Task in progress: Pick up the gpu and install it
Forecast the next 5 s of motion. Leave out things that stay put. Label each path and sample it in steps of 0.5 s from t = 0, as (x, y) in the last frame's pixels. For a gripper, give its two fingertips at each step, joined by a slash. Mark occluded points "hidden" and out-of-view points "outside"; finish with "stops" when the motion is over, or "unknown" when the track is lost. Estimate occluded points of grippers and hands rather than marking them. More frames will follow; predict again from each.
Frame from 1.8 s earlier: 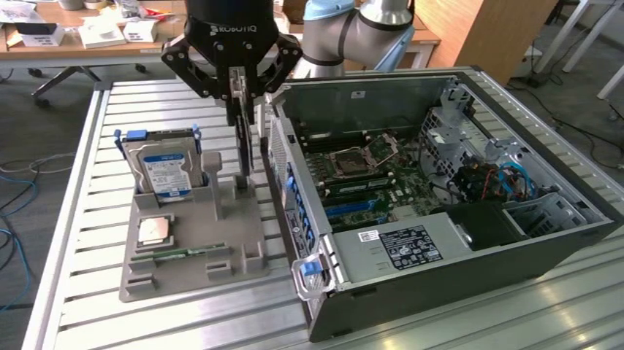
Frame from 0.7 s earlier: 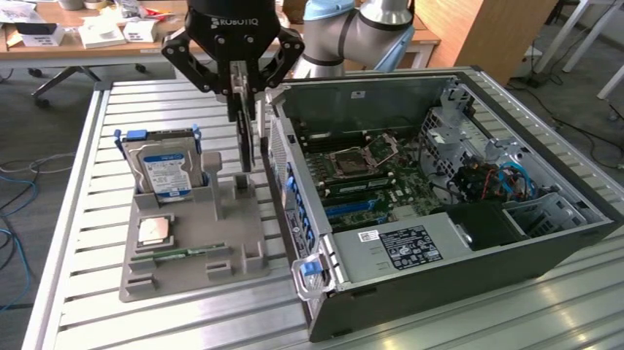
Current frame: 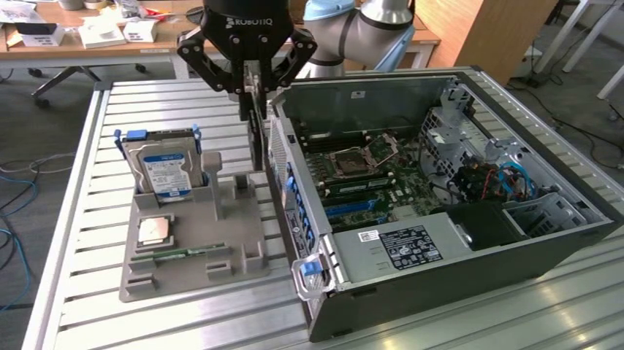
graphics card with black fan: (255, 118) (267, 117) (279, 116) (290, 115) (303, 114) (318, 113) (335, 112) (351, 110) (366, 109) (379, 107) (392, 106)
gripper: (260, 118)/(246, 120) (272, 117)/(258, 118) (283, 116)/(269, 117) (293, 115)/(280, 116) (305, 114)/(292, 115) (320, 113)/(307, 114) (337, 111)/(324, 112) (354, 109)/(341, 110) (369, 108)/(357, 109) (383, 107)/(372, 108) (396, 105)/(385, 106)

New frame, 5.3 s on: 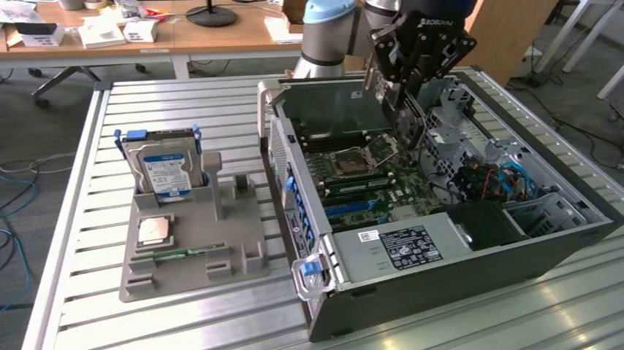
graphics card with black fan: (400, 105) (409, 104) (419, 102) (428, 101) (435, 100) (442, 99) (449, 98) (456, 97) stops
gripper: (405, 105)/(394, 106) (417, 103)/(407, 104) (426, 103)/(416, 103) (435, 102)/(425, 103) (443, 101)/(433, 102) (450, 100)/(441, 101) (459, 100)/(449, 101) (466, 99)/(456, 100) stops

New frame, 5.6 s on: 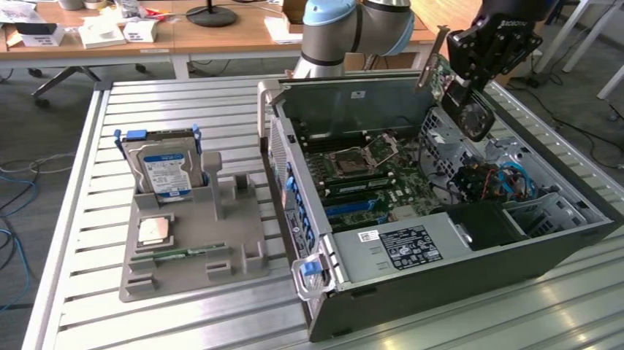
graphics card with black fan: (458, 96) (457, 96) (455, 96) (454, 96) (453, 95) (451, 95) (450, 95) stops

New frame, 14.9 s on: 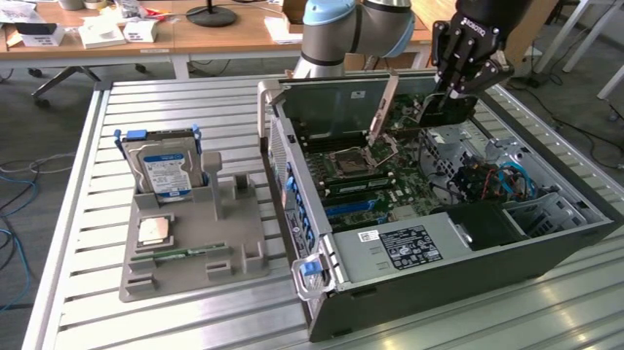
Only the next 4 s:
graphics card with black fan: (425, 108) (421, 109) (417, 109) (413, 110) (409, 111) (409, 113) (407, 117) (406, 120) (404, 124)
gripper: (436, 103)/(443, 110) (430, 103)/(436, 110) (424, 103)/(430, 110) (421, 105)/(427, 112) (420, 107)/(426, 114) (420, 109)/(425, 116) (418, 112)/(424, 119) (417, 116)/(423, 123) (416, 119)/(421, 126)

